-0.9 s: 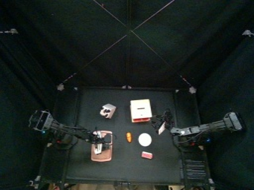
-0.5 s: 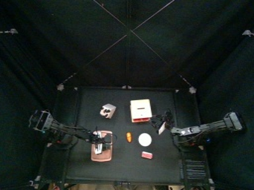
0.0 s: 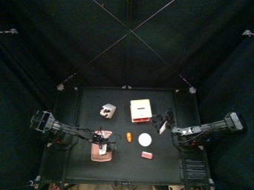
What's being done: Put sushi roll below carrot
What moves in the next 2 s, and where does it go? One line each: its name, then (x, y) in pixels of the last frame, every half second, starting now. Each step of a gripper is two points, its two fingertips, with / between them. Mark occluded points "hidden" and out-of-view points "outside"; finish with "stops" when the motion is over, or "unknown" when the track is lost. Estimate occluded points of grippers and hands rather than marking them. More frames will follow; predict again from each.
left gripper: (112, 148)/(112, 139) (119, 150)/(121, 140) (123, 151)/(125, 141) (124, 152)/(126, 142) (126, 152)/(127, 142)

